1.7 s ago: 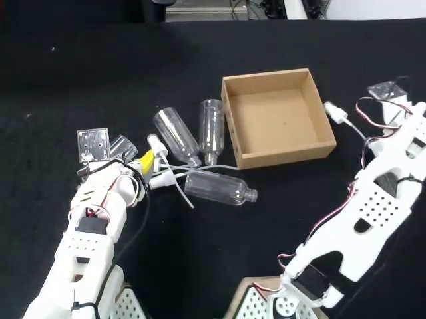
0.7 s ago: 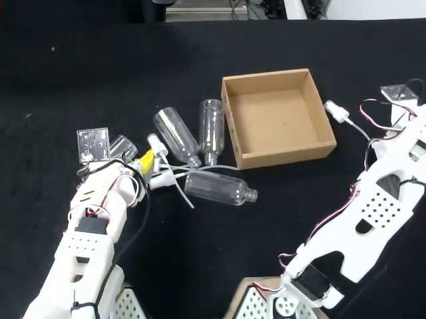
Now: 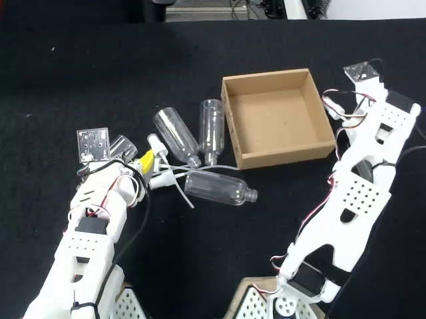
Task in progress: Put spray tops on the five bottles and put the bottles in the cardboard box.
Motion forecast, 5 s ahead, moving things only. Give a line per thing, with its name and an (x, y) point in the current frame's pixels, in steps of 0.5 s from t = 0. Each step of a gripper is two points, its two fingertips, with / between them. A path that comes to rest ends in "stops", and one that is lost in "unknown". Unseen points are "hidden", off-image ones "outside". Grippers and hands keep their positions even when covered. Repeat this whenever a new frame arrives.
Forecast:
clear plastic bottle: (373, 164) (377, 161) (379, 158) hidden hidden hidden hidden hidden hidden hidden (271, 142)
white spray top with tube: (343, 118) (350, 111) (360, 103) (379, 96) hidden hidden hidden (424, 28) (385, 40) (320, 59) (252, 79)
right gripper: (358, 167)/(386, 158) (363, 159)/(391, 155) (370, 151)/(398, 152) (389, 140)/(415, 150) (402, 133)/(425, 150) outside outside outside outside outside (247, 129)/(280, 120)

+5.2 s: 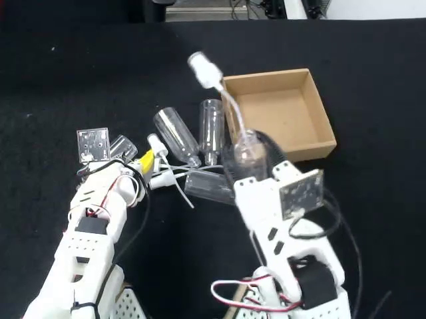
clear plastic bottle: (250, 158) (234, 164) stops
white spray top with tube: (220, 88) (204, 109) (204, 109) (205, 109) (213, 105) (208, 108) stops
left gripper: (121, 154)/(152, 150) (123, 149)/(155, 145) (134, 119)/(168, 116) (152, 97)/(186, 97) (158, 77)/(193, 78) (139, 73)/(176, 67) (138, 68)/(175, 60) (143, 75)/(178, 68) (151, 98)/(184, 90) (164, 117)/(196, 115) (170, 124)/(204, 128)
right gripper: (224, 145)/(255, 130) (211, 154)/(240, 140) stops

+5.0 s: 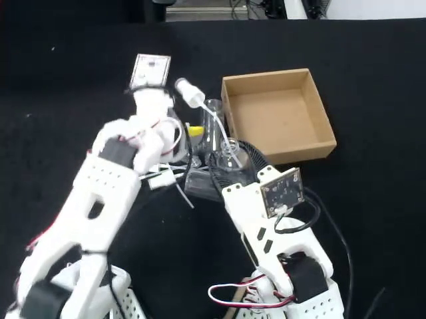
clear plastic bottle: (234, 164) (234, 164) (228, 167) (225, 169) (225, 169) (227, 168) (230, 169) stops
white spray top with tube: (206, 110) (206, 110) (198, 113) (193, 111) (199, 102) (212, 92) (208, 102) (201, 111) (202, 112) (204, 108) (220, 107)
left gripper: (170, 124)/(204, 128) (170, 108)/(207, 118) (172, 96)/(211, 106) (167, 95)/(206, 105) (172, 80)/(213, 95) (170, 67)/(215, 86) (173, 88)/(212, 107) (175, 103)/(206, 119) (172, 98)/(200, 113) (175, 78)/(203, 92) (188, 71)/(217, 87)
right gripper: (211, 154)/(240, 140) (211, 154)/(240, 140) (203, 155)/(232, 142) stops

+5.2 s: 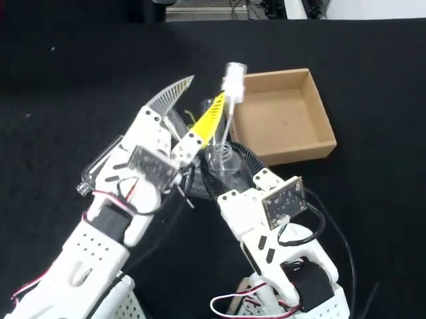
clear plastic bottle: (231, 169) (231, 169) (231, 169) (231, 169) (231, 169) (233, 169) (237, 165) (240, 159) (240, 159) (240, 159) (242, 156)
white spray top with tube: (230, 108) (200, 113) (202, 112) (203, 111) (212, 110) (225, 106) (228, 95) (235, 82) (245, 94) (255, 125) (246, 137)
left gripper: (194, 75)/(224, 92) (165, 86)/(198, 100) (152, 96)/(183, 109) (173, 80)/(200, 94) (184, 67)/(212, 79) (183, 66)/(216, 78) (170, 73)/(205, 85) (168, 64)/(205, 78) (197, 42)/(234, 60) (213, 48)/(252, 72) (195, 56)/(235, 79)
right gripper: (202, 155)/(230, 142) (202, 155)/(230, 142) (202, 155)/(230, 142) (202, 155)/(230, 142) (202, 155)/(230, 142) (202, 154)/(232, 140) (206, 147)/(237, 132) (212, 140)/(242, 122) (212, 139)/(244, 121) (212, 139)/(244, 121) (215, 136)/(246, 119)

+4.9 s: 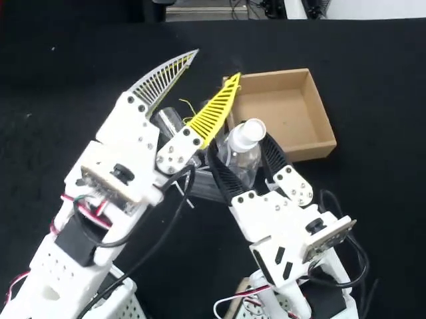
clear plastic bottle: (240, 159) (249, 144) (258, 129) (288, 117) (352, 115) (409, 127) (409, 134) (403, 147) (401, 153) (404, 154) (405, 156)
white spray top with tube: (244, 141) (252, 124) (260, 106) (293, 92) (365, 90) (423, 111) (422, 119) (415, 133) (413, 140) (416, 140) (418, 143)
left gripper: (199, 49)/(240, 72) (179, 85)/(214, 104) (159, 122)/(188, 135) (147, 145)/(173, 155) (147, 147)/(173, 156) stops
right gripper: (212, 139)/(244, 121) (224, 122)/(256, 109) (236, 106)/(269, 98) (269, 96)/(302, 94) (335, 99)/(366, 104) (399, 109)/(421, 121) (405, 113)/(424, 130) (399, 124)/(422, 144) (400, 129)/(425, 157) (405, 127)/(425, 157) (407, 126)/(425, 156)

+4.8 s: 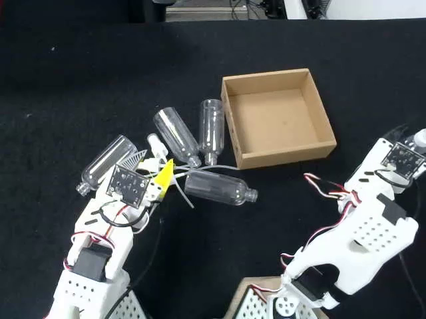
right gripper: (407, 124)/(425, 154) (405, 129)/(425, 158) (410, 128)/(425, 159) (401, 144)/(425, 174) (390, 161)/(420, 188) (393, 159)/(420, 183) (395, 156)/(420, 179) (392, 153)/(416, 176) (389, 151)/(413, 174) (389, 148)/(412, 171) (390, 145)/(413, 169)

